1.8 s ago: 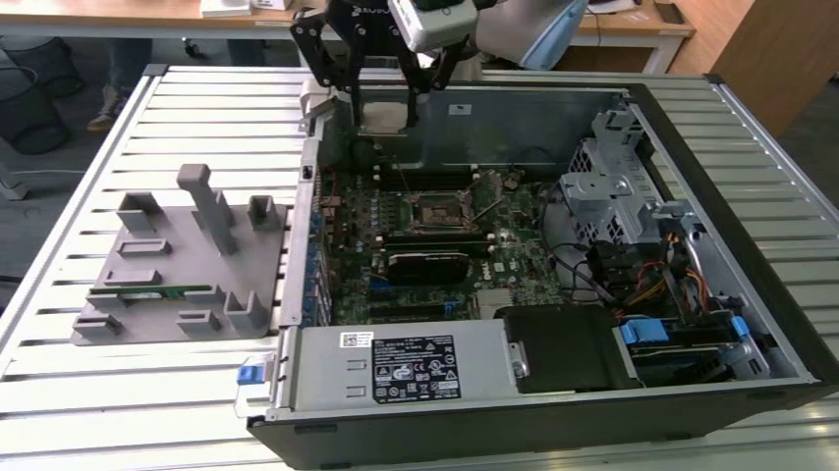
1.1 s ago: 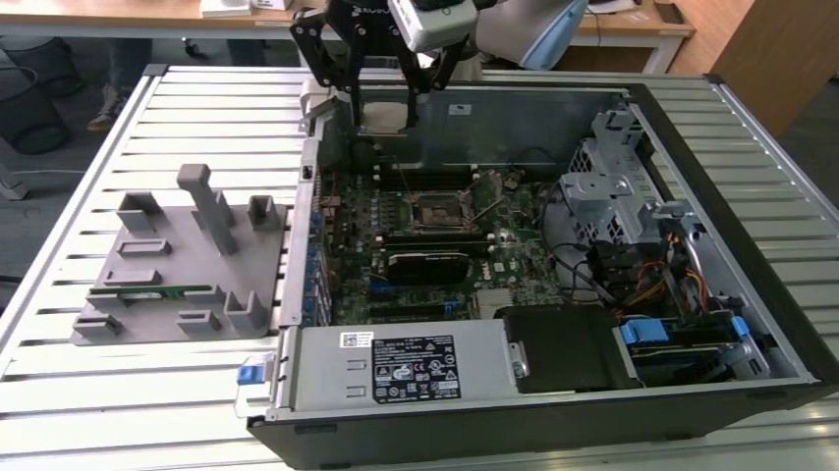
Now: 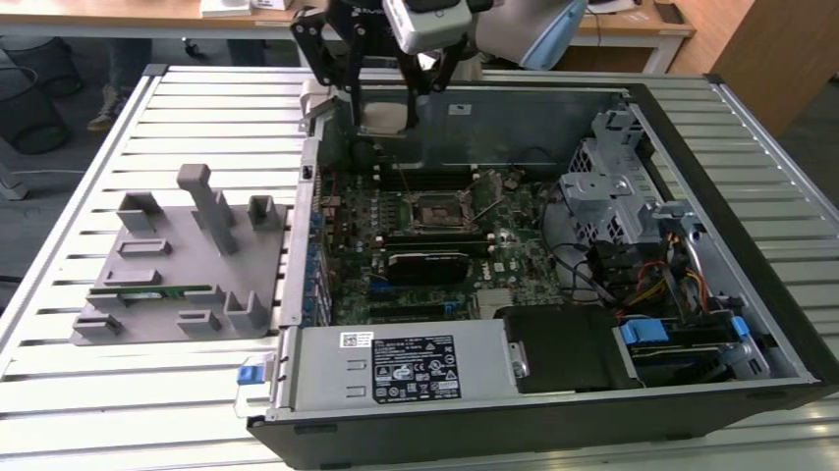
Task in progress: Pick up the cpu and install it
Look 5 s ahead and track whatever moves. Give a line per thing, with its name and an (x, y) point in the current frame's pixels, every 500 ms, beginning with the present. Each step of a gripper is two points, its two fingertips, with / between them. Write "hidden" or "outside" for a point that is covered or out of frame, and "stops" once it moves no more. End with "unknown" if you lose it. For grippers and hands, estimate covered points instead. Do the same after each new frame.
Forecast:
square silver CPU: (384, 119) (384, 122) (387, 124) (394, 125) (397, 128) (398, 131) (398, 134) (399, 136) stops
gripper: (409, 129)/(365, 126) (409, 132)/(366, 126) (411, 133)/(369, 127) (420, 135)/(378, 128) (422, 138)/(381, 131) (422, 143)/(382, 134) (422, 146)/(383, 135) (421, 149)/(384, 136) (421, 152)/(385, 137) stops

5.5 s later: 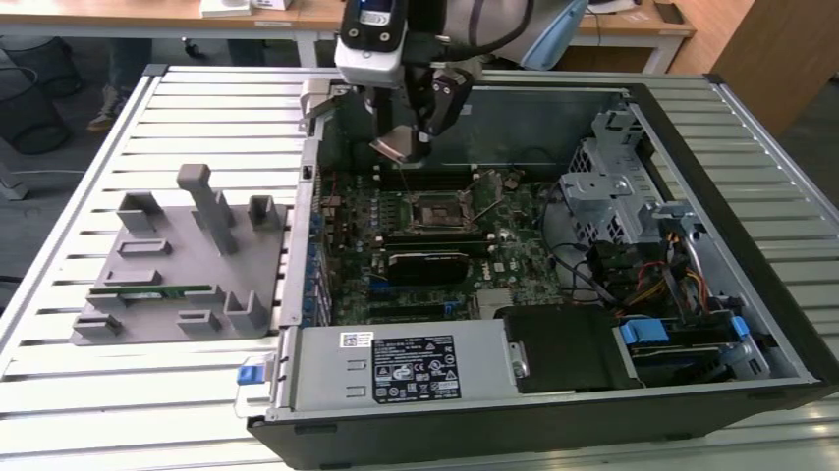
square silver CPU: (399, 144) (398, 147) (397, 151) (397, 152) (400, 153) (405, 153) (406, 157) (407, 161) (407, 165) (415, 167) (420, 168)
gripper: (419, 160)/(388, 142) (417, 164)/(389, 144) (416, 168)/(390, 147) (416, 171)/(391, 149) (420, 171)/(396, 149) (426, 172)/(402, 150) (424, 177)/(404, 154) (422, 182)/(405, 159) (421, 186)/(406, 162) (430, 187)/(415, 162) (435, 187)/(420, 163)

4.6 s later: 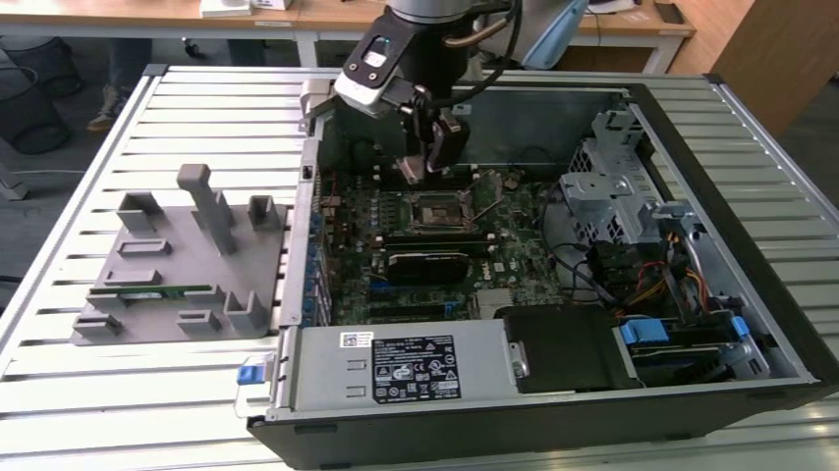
square silver CPU: (417, 167) (421, 168) (422, 170) (421, 171) (426, 174) (431, 175) stops
gripper: (432, 186)/(417, 162) (435, 188)/(420, 164) (433, 191)/(421, 166) (432, 193)/(422, 168) (437, 195)/(428, 170) (439, 195)/(431, 170) (439, 196)/(432, 171) stops

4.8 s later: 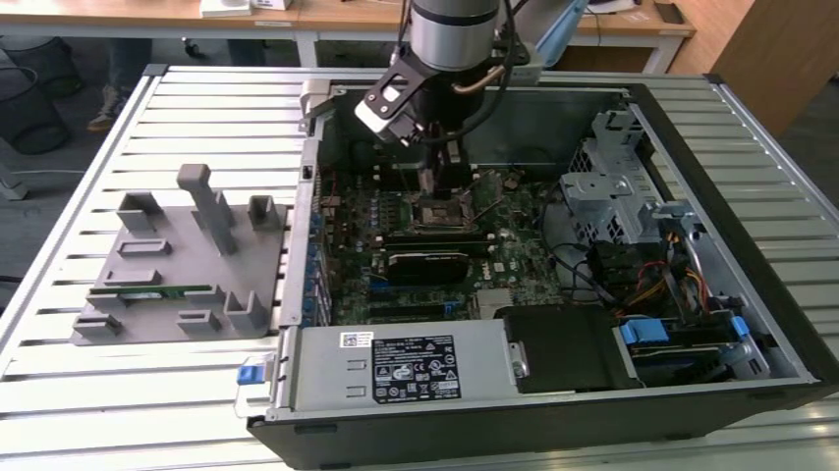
square silver CPU: (434, 181) (435, 181) (435, 183) (435, 184) (436, 186) (436, 188) (436, 190) (436, 191) stops

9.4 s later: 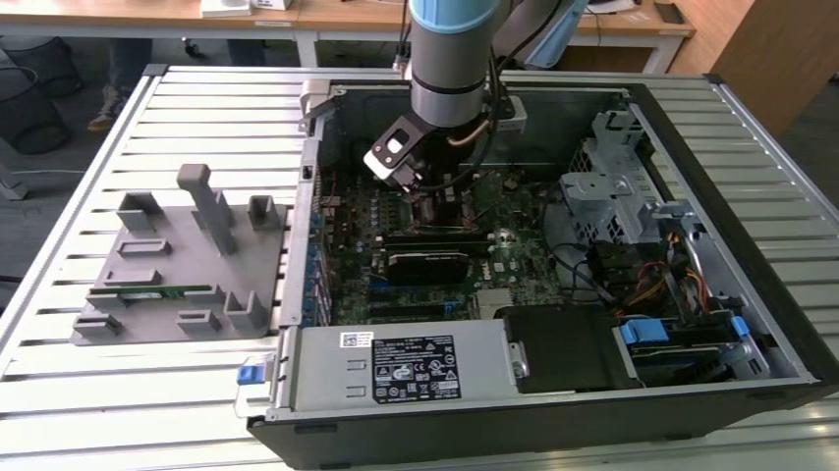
gripper: (439, 228)/(434, 204) (439, 228)/(434, 204) (439, 229)/(434, 202) (439, 226)/(435, 199) (439, 220)/(436, 202) (438, 212)/(437, 207) (437, 208)/(437, 208) (438, 207)/(438, 207) stops

